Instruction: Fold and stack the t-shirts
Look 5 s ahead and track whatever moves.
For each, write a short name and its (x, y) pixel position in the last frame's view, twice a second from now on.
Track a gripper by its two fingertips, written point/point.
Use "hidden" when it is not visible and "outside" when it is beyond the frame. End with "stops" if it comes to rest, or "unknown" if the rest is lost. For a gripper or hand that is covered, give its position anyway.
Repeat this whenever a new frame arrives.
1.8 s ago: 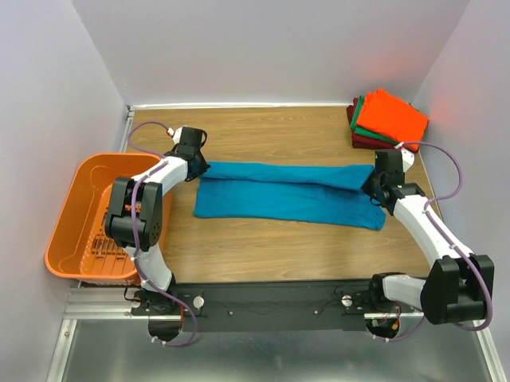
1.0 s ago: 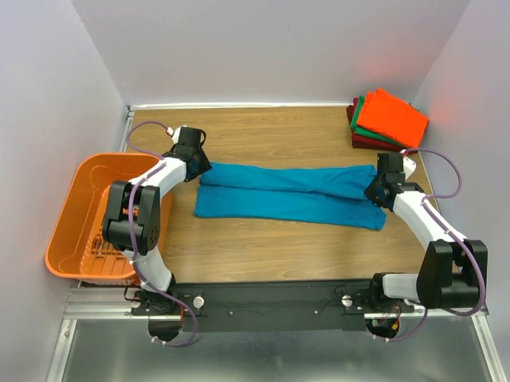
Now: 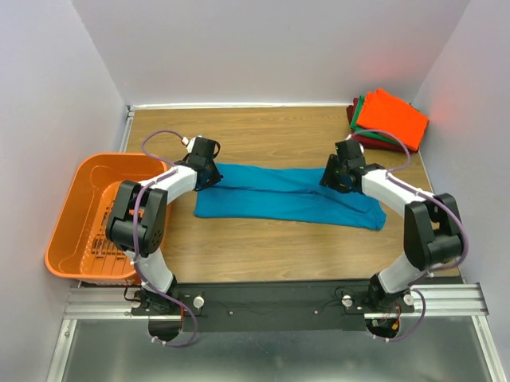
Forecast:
robot's left gripper: (217, 180)/(217, 180) (218, 185)/(218, 185) (218, 185)/(218, 185) (215, 186)/(215, 186) (211, 189)/(211, 189) (215, 174)/(215, 174) (235, 180)/(235, 180) (241, 205)/(241, 205) (262, 231)/(262, 231) (266, 198)/(266, 198) (262, 215)/(262, 215)
robot's right gripper: (321, 183)/(331, 186) (294, 178)/(304, 180) (293, 191)/(303, 193) (295, 191)/(305, 193) (303, 181)/(313, 183) (341, 175)/(352, 181) (336, 193)/(346, 198) (320, 177)/(330, 181) (290, 144)/(302, 144) (291, 135)/(307, 135) (298, 161)/(314, 162)

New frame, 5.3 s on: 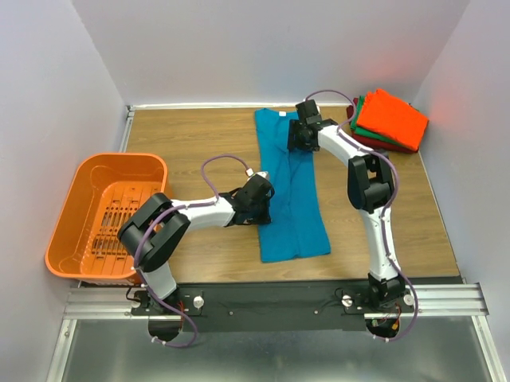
robot's left gripper: (270, 221)/(270, 221) (270, 178)/(270, 178) (266, 146)/(266, 146) (254, 143)/(254, 143) (255, 143)/(255, 143) (255, 143)/(255, 143) (255, 142)/(255, 142) (254, 142)/(254, 142) (254, 142)/(255, 141) (242, 128)/(254, 125) (238, 191)/(246, 190)
robot's right gripper: (291, 149)/(306, 150) (297, 151)/(315, 153) (288, 172)/(306, 174) (287, 212)/(306, 210) (288, 212)/(307, 210) (258, 228)/(266, 225) (255, 248)/(263, 245) (259, 249)/(259, 249) (253, 251)/(262, 246) (295, 208)/(306, 209) (323, 226)/(331, 230)

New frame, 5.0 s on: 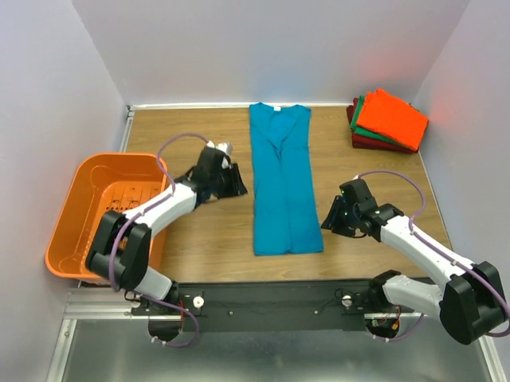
teal t-shirt: (284, 181) (284, 181) (284, 181) (284, 181) (284, 184) (285, 188) (284, 185) (284, 174) (284, 164) (284, 159) (283, 157)
robot's left gripper: (238, 191)/(246, 190) (245, 233)/(252, 233) (253, 247)/(258, 247) (258, 254)/(261, 255) (260, 259)/(260, 259) (261, 265)/(261, 265) (265, 255)/(265, 255) (271, 212)/(271, 212) (267, 175)/(267, 175) (259, 157)/(259, 157) (255, 153)/(255, 153)
robot's right gripper: (323, 226)/(331, 230) (321, 245)/(328, 248) (319, 245)/(325, 249) (318, 246)/(322, 248) (320, 252)/(320, 252) (323, 255)/(323, 255) (322, 241)/(322, 241) (314, 200)/(314, 200) (306, 168)/(306, 168) (310, 154)/(310, 154) (308, 154)/(308, 154)

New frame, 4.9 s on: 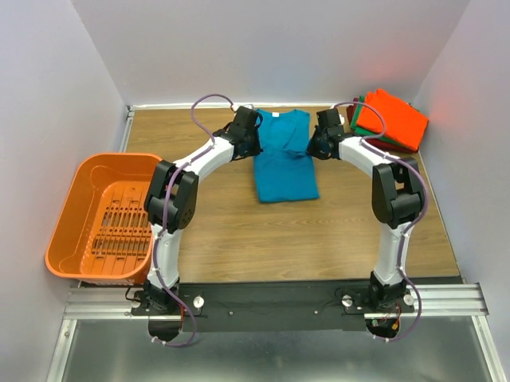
teal t-shirt: (283, 157) (282, 157) (282, 157) (287, 165) (285, 182) (283, 190) stops
robot's left gripper: (257, 151)/(257, 151) (234, 145)/(252, 142) (270, 166)/(271, 166) (275, 199)/(275, 199) (268, 228)/(268, 228) (264, 202)/(264, 202) (267, 194)/(267, 194) (262, 191)/(262, 191) (245, 208)/(251, 207) (249, 236)/(255, 236) (256, 237)/(261, 237)
robot's right gripper: (308, 153)/(308, 153) (304, 146)/(316, 152) (292, 169)/(303, 173) (298, 191)/(308, 195) (299, 219)/(309, 222) (294, 196)/(304, 199) (294, 191)/(300, 193) (301, 190)/(307, 192) (307, 204)/(314, 206) (316, 230)/(323, 232) (317, 235)/(325, 238)

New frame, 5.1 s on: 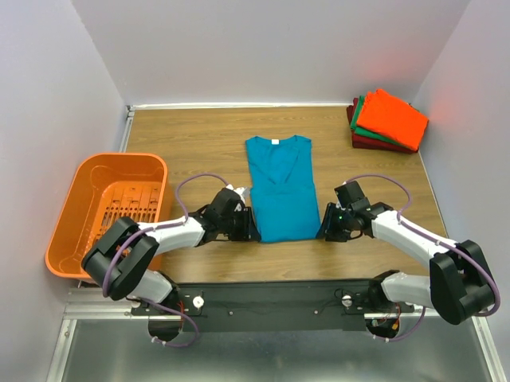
teal t-shirt: (283, 190) (283, 190) (283, 190) (283, 190) (282, 192) (280, 198) (280, 194) (279, 178) (276, 158) (272, 154) (267, 154)
robot's left gripper: (256, 238)/(261, 237) (255, 242)/(261, 242) (259, 239)/(265, 239) (263, 240)/(266, 240) (263, 241)/(263, 241) (257, 249)/(257, 249) (262, 232)/(262, 232) (265, 177)/(265, 177) (253, 144)/(253, 144) (240, 144)/(240, 144) (234, 159)/(234, 159)
robot's right gripper: (318, 235)/(325, 238) (319, 234)/(326, 237) (319, 233)/(327, 236) (318, 232)/(325, 235) (319, 236)/(319, 236) (318, 242)/(318, 242) (319, 218)/(319, 218) (309, 169)/(309, 169) (298, 129)/(298, 129) (277, 126)/(281, 128) (278, 130)/(294, 136)

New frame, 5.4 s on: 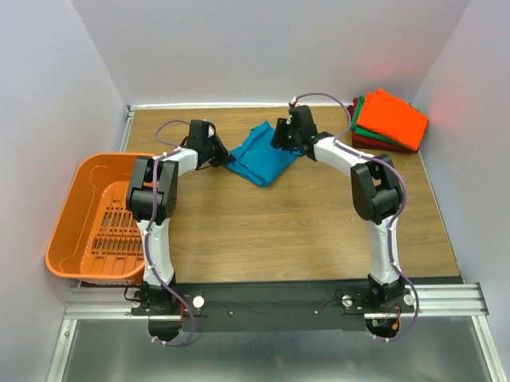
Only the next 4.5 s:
teal t-shirt: (264, 154) (273, 173) (277, 186) stops
robot's left gripper: (233, 158)/(233, 158) (241, 160)/(241, 160) (252, 151)/(257, 149) (246, 160)/(249, 159) (248, 194)/(251, 193) (249, 198)/(252, 198) (251, 201)/(251, 201) (249, 206)/(249, 206) (249, 207)/(249, 207) (252, 178)/(252, 178)
robot's right gripper: (272, 143)/(282, 144) (280, 178)/(288, 179) (286, 209)/(299, 212) (306, 160)/(320, 165) (303, 160)/(315, 164) (302, 162)/(312, 165) (305, 164)/(306, 164) (310, 158)/(310, 158) (303, 159)/(314, 163) (307, 157)/(316, 161)

